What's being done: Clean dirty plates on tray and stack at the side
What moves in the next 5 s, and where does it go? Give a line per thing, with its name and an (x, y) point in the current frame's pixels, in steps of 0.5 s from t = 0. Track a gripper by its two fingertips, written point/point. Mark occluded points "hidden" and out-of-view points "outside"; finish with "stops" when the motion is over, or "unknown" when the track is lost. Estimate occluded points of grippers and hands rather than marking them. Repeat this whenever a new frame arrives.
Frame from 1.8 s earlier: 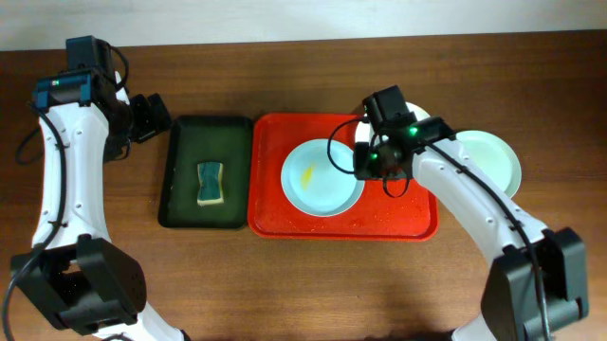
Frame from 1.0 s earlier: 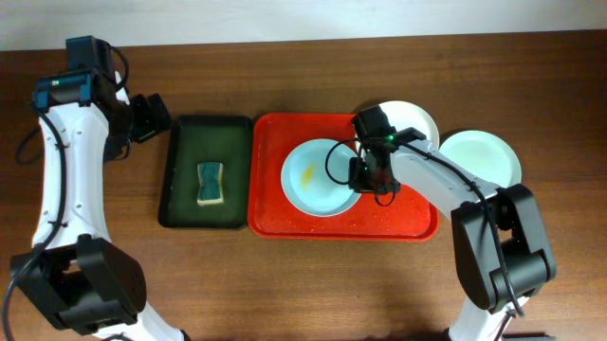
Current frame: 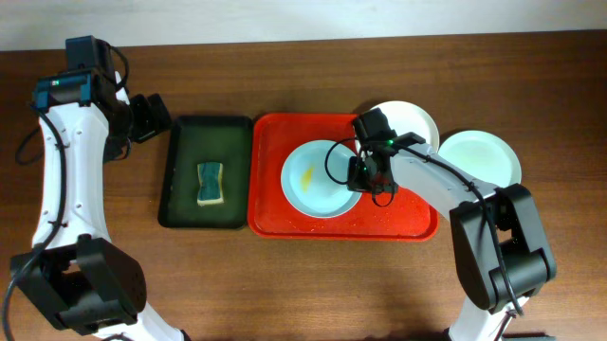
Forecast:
green and yellow sponge: (210, 183) (210, 183) (210, 183) (210, 183) (210, 183) (205, 166) (199, 144) (200, 148) (201, 151) (203, 158) (230, 161)
robot's left gripper: (123, 149)/(168, 124) (125, 151)/(170, 126) (197, 167)/(218, 163) (201, 182)/(219, 180) (208, 184)/(214, 183) (209, 180)/(209, 180) (195, 144)/(195, 144) (196, 149)/(196, 149) (196, 151)/(196, 151) (204, 173)/(204, 173) (227, 155)/(227, 155)

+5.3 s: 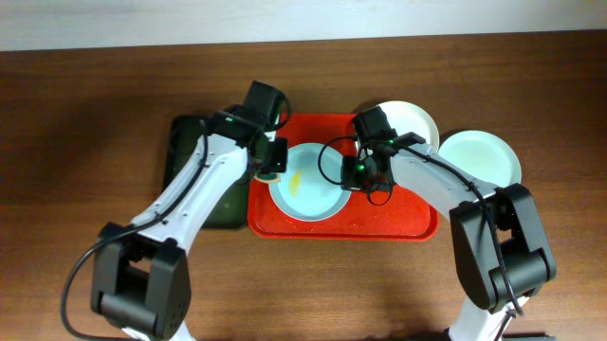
green and yellow sponge: (268, 160) (285, 178) (293, 177) (299, 166) (285, 170) (289, 170) (294, 170) (308, 183) (303, 172) (301, 164) (312, 169)
robot's left gripper: (270, 160)/(270, 160) (288, 179)/(288, 179) (300, 179)/(300, 179) (306, 166)/(306, 166) (288, 169)/(288, 169) (305, 180)/(305, 180) (304, 170)/(304, 170) (303, 191)/(303, 191) (317, 177)/(317, 177) (298, 171)/(298, 171) (329, 176)/(329, 176)

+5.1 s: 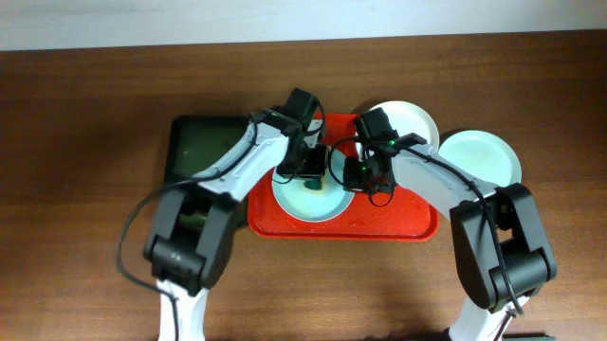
green and yellow sponge: (314, 170) (242, 166) (201, 171) (205, 184) stops
light blue plate: (314, 183) (313, 183) (313, 183) (313, 183) (314, 183) (315, 182) (315, 182) (309, 175) (283, 159) (248, 141) (221, 118)
robot's left gripper: (323, 174)/(323, 174) (220, 149)/(220, 149) (202, 176)/(202, 176) (201, 184)/(205, 183) (193, 170)/(209, 167) (169, 157)/(213, 144) (154, 137)/(197, 121) (118, 133)/(161, 112) stops
robot's right gripper: (353, 185)/(354, 185) (353, 185)/(353, 185) (353, 185)/(353, 185) (353, 185)/(353, 185) (353, 185)/(353, 185) (354, 185)/(357, 185) (351, 184)/(362, 186) (350, 187)/(350, 187) (327, 155)/(327, 155) (282, 138)/(282, 138) (266, 116)/(267, 116)

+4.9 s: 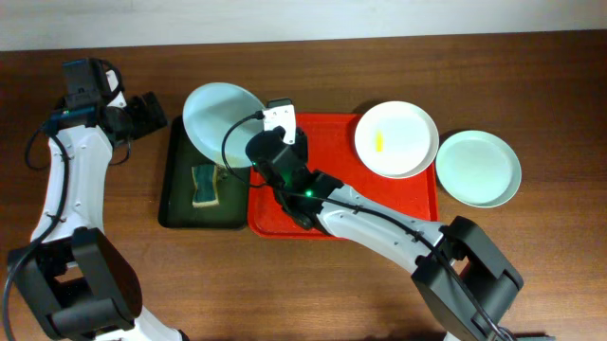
light blue plate: (226, 125) (204, 92) (199, 80) (210, 94) (247, 128) (267, 147) (361, 150) (455, 152) (475, 158) (476, 164) (476, 164)
robot's right gripper: (271, 125)/(272, 125) (250, 88)/(250, 88) (245, 79)/(245, 79) (251, 88)/(251, 88) (286, 125)/(286, 125) (296, 135)/(296, 135) (432, 154)/(432, 155) (494, 175)/(494, 175) (522, 194)/(524, 197) (474, 175)/(497, 187) (446, 141)/(465, 144)

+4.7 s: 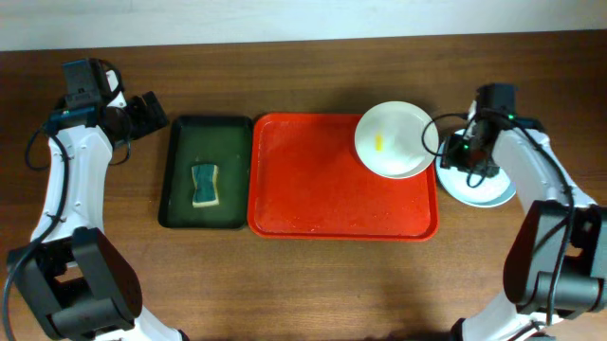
light blue plate: (477, 167) (476, 162) (475, 157) stops
white plate: (396, 139) (395, 139) (394, 139) (361, 153) (322, 172) (330, 170) stops
pale green plate: (478, 169) (477, 164) (475, 159) stops
robot's right gripper: (448, 160)/(473, 166) (442, 134)/(460, 137) (439, 140)/(440, 140) (404, 156)/(404, 156) (369, 177)/(370, 177) (400, 160)/(425, 168) (502, 179)/(503, 180) (449, 160)/(462, 170) (365, 169)/(377, 167) (368, 162)/(379, 160) (370, 170)/(376, 169)

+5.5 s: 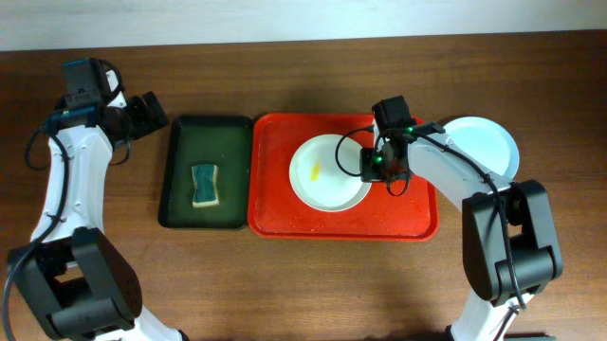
green and yellow sponge: (205, 185) (205, 185) (205, 185) (205, 185) (205, 185) (205, 185) (205, 185) (205, 185) (205, 185) (202, 177) (188, 144)
robot's left gripper: (119, 133)/(161, 112) (119, 133)/(161, 112) (119, 133)/(161, 112) (119, 133)/(161, 112) (117, 129)/(159, 108) (180, 175)/(203, 167) (195, 182)/(208, 180) (199, 187)/(210, 186) (199, 188)/(209, 187) (205, 189)/(205, 189) (187, 143)/(187, 143)
robot's right gripper: (371, 174)/(372, 174) (373, 175)/(373, 175) (371, 177)/(371, 177) (369, 182)/(369, 182) (371, 178)/(371, 178) (371, 180)/(372, 180) (371, 180)/(372, 180) (372, 180)/(372, 180) (372, 179)/(372, 180) (372, 179)/(372, 180) (377, 195)/(377, 195)

